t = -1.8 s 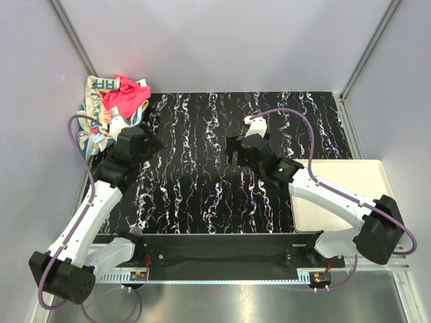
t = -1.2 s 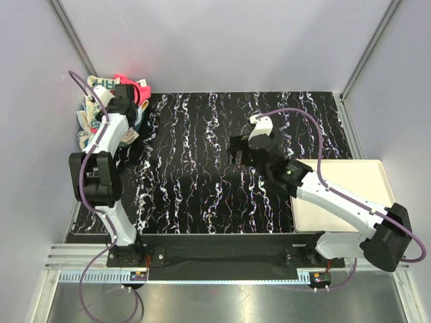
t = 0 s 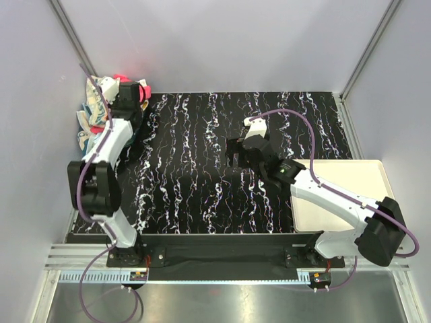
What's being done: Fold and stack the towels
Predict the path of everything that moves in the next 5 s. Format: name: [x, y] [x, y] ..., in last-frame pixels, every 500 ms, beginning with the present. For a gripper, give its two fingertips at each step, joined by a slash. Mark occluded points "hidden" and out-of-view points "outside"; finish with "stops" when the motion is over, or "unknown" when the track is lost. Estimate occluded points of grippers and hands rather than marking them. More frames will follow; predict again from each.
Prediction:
cream RABBIT-print towel: [104, 105] [137, 107] [181, 132] [205, 151] [209, 170] [212, 180] stops
robot's left gripper: [124, 110]/[124, 110] [164, 90]/[164, 90] [197, 104]/[197, 104] [211, 126]/[211, 126] [226, 188]/[227, 189] [197, 167]/[213, 168] [169, 147]/[182, 141] [176, 144]/[187, 139] [182, 142]/[182, 142] [181, 141]/[181, 141] [182, 138]/[182, 138]
robot's right gripper: [227, 153]/[250, 150] [229, 150]/[252, 147] [242, 141]/[266, 140] [251, 142]/[276, 142] [257, 138]/[281, 141] [226, 139]/[244, 141] [212, 145]/[228, 147] [208, 145]/[223, 148] [209, 146]/[219, 148] [217, 147]/[219, 147] [223, 141]/[224, 141]

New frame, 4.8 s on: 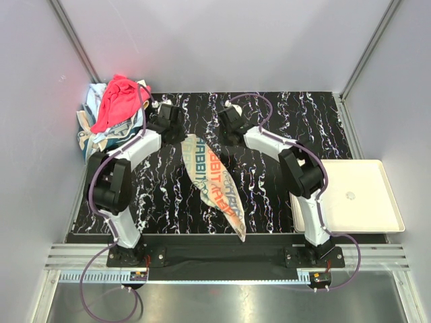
cream RABBIT-print towel: [213, 182] [213, 183] [214, 187] [215, 187] [220, 182] [223, 172] [224, 162] [226, 151] [226, 147] stops
robot's left gripper: [182, 138]/[182, 138] [180, 145]/[180, 145] [175, 173]/[175, 173] [173, 168]/[173, 168] [173, 159]/[173, 159] [167, 144]/[167, 144] [174, 122]/[174, 122] [193, 96]/[193, 96] [178, 101]/[196, 95] [193, 163]/[209, 159] [187, 184]/[203, 180]
robot's right gripper: [221, 142]/[222, 143] [221, 144]/[231, 144] [202, 154]/[214, 152] [209, 157]/[209, 157] [216, 141]/[216, 141] [223, 133]/[223, 133] [229, 123]/[229, 123] [241, 101]/[241, 101] [246, 103]/[259, 105] [254, 157]/[261, 158] [260, 179]/[266, 180]

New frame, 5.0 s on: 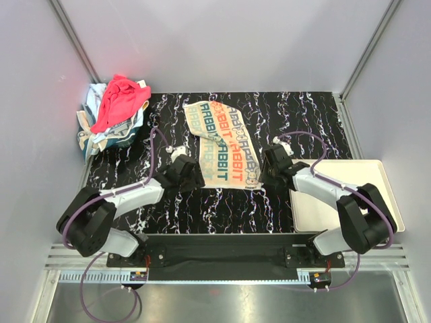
cream RABBIT-print towel: [224, 145] [224, 145] [224, 145] [219, 151] [215, 133] [213, 101] [212, 113] [213, 146] [213, 167] [211, 160] [211, 153]
robot's left gripper: [187, 184]/[203, 180] [194, 183]/[205, 180] [202, 183]/[202, 183] [190, 185]/[190, 185] [182, 156]/[182, 156] [171, 44]/[171, 44] [176, 108]/[176, 108] [184, 189]/[184, 189] [178, 192]/[178, 192] [163, 154]/[163, 154] [160, 117]/[160, 117]
robot's right gripper: [260, 179]/[266, 180] [254, 185]/[261, 186] [257, 186]/[258, 186] [255, 186]/[256, 186] [246, 150]/[247, 150] [248, 43]/[249, 43] [248, 108]/[249, 109] [248, 186]/[249, 186] [250, 189]/[251, 189] [257, 143]/[258, 143] [253, 97]/[254, 97]

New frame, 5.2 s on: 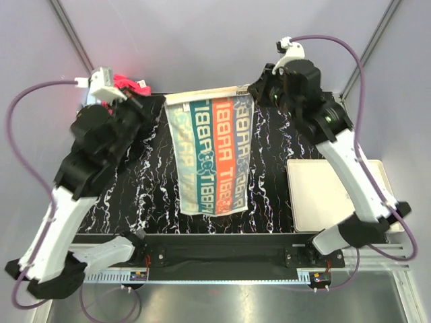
cream RABBIT-print towel: [211, 151] [211, 147] [211, 154] [211, 158] [211, 161] [210, 163] [210, 164] [210, 165] [210, 166] [210, 168] [211, 170]
robot's left gripper: [164, 96]/[164, 96] [180, 95]/[180, 95] [182, 115]/[182, 115] [180, 140]/[180, 140] [180, 153]/[180, 153] [177, 165]/[177, 165] [176, 169]/[176, 169] [176, 178]/[176, 178] [176, 179]/[176, 179] [176, 180]/[176, 180] [176, 194]/[178, 192]
robot's right gripper: [251, 88]/[252, 88] [241, 98]/[241, 98] [241, 118]/[242, 119] [240, 144]/[240, 145] [239, 158]/[240, 158] [240, 167]/[240, 167] [240, 172]/[240, 172] [239, 179]/[240, 179] [240, 179]/[241, 179] [239, 182]/[239, 182] [238, 191]/[242, 192]

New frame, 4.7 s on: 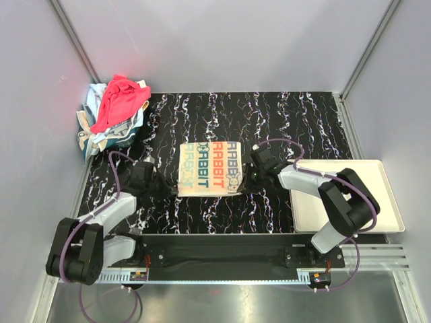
robot's left gripper: [177, 190]/[177, 190] [171, 190]/[177, 186] [177, 149]/[183, 145] [184, 145]/[190, 142] [183, 145]/[189, 142] [179, 139]/[186, 137] [182, 147]/[189, 144] [183, 146]/[188, 144] [185, 144]/[186, 144] [184, 131]/[184, 131] [180, 142]/[180, 142]
robot's right gripper: [239, 191]/[240, 191] [239, 189]/[246, 191] [234, 144]/[238, 145] [235, 149]/[237, 150] [238, 146]/[241, 147] [239, 142]/[245, 143] [238, 142]/[245, 143] [240, 142]/[243, 142] [242, 141]/[242, 141] [243, 136]/[243, 136] [241, 139]/[241, 139]

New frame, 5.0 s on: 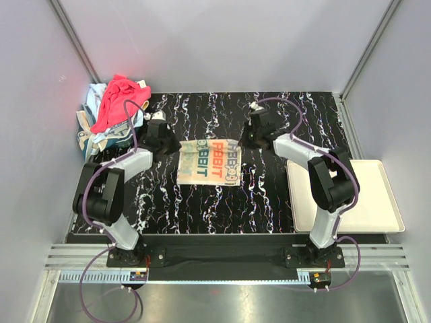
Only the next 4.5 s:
cream RABBIT-print towel: [209, 162] [209, 168] [209, 170] [209, 172] stops
robot's left gripper: [179, 144]/[179, 144] [177, 153]/[177, 153] [176, 158]/[176, 158] [177, 168]/[177, 168] [177, 171]/[177, 171] [172, 171]/[178, 169] [186, 173]/[191, 171] [182, 183]/[187, 181] [181, 183]/[187, 181] [181, 177]/[187, 175]
robot's right gripper: [240, 144]/[240, 144] [241, 156]/[241, 156] [240, 161]/[240, 161] [243, 167]/[243, 167] [242, 172]/[242, 172] [242, 173]/[248, 174] [236, 171]/[241, 171] [239, 184]/[248, 185] [232, 172]/[244, 173] [233, 175]/[240, 174]

